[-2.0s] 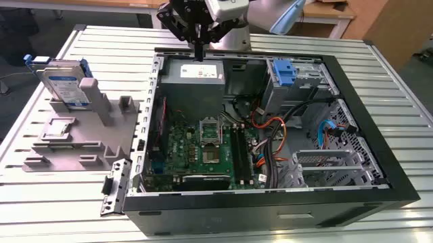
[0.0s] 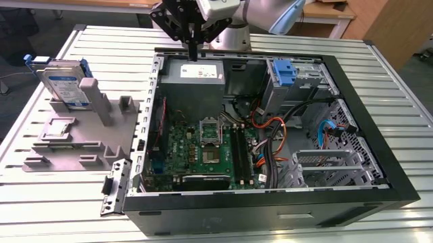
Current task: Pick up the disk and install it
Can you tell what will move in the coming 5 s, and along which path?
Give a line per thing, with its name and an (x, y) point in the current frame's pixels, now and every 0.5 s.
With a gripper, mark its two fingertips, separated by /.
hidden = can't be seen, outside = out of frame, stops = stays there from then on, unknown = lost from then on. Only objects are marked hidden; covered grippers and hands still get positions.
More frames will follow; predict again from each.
gripper: (197, 61)/(197, 61) (193, 61)/(193, 61) (187, 61)/(187, 61) (181, 61)/(180, 61) (176, 62)/(175, 62) (171, 62)/(171, 62) (165, 62)/(164, 62) (158, 62)/(158, 62) (152, 63)/(152, 63) (146, 63)/(146, 63) (140, 63)/(140, 63)

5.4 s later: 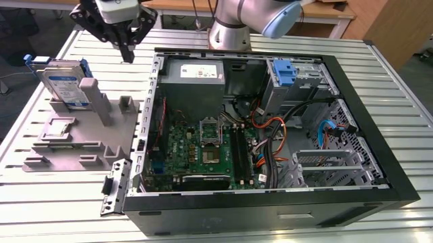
gripper: (135, 64)/(134, 64) (128, 64)/(127, 64) (121, 65)/(121, 65) (116, 65)/(116, 65) (112, 65)/(112, 65) (108, 66)/(107, 66) (102, 66)/(101, 66) (95, 67)/(94, 67) (88, 67)/(87, 67) (81, 68)/(81, 68) (75, 69)/(75, 69)

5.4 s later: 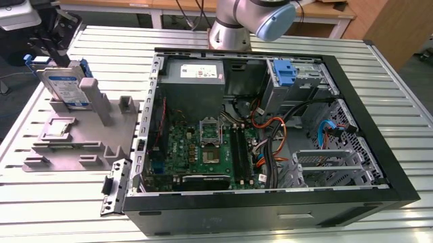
gripper: (70, 69)/(70, 69) (66, 71)/(66, 71) (64, 72)/(64, 72) (63, 74)/(63, 74) (63, 75)/(62, 75) (62, 75)/(62, 75) (64, 75)/(63, 75) (65, 73)/(65, 73) (67, 71)/(66, 71) (68, 69)/(67, 69) (67, 67)/(66, 67)

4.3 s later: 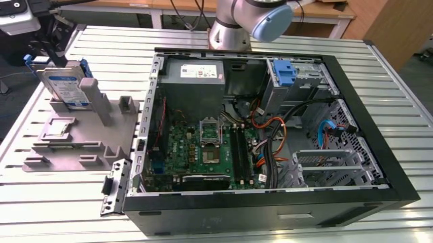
gripper: (67, 69)/(67, 69) (67, 68)/(67, 68) (65, 67)/(65, 67) (63, 67)/(63, 67) (60, 66)/(60, 66) stops

